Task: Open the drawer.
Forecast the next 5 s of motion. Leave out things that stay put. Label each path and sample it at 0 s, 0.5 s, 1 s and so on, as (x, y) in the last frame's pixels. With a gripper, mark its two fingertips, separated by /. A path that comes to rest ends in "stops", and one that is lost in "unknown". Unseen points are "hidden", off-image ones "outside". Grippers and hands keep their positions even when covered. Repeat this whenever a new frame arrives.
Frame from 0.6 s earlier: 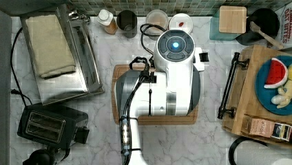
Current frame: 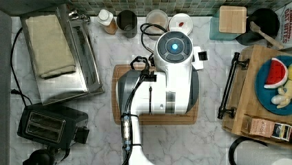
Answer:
gripper: (177, 79)/(159, 65) (184, 84)/(163, 76) (204, 84)/(182, 79) (233, 78)/(211, 73) (240, 79)/(218, 74) (227, 81)/(207, 78) (223, 81)/(203, 79) (232, 76)/(211, 73) (241, 84)/(220, 79) (240, 82)/(220, 76) (234, 80)/(215, 74)

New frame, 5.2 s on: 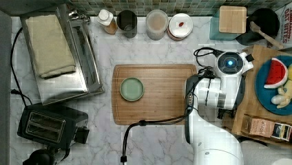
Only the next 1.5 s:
wooden drawer with black handle: (240, 89) (240, 89) (238, 88) (229, 86)
gripper: (234, 80)/(215, 74) (235, 86)/(216, 80) (229, 88)/(211, 83) (220, 87)/(202, 81)

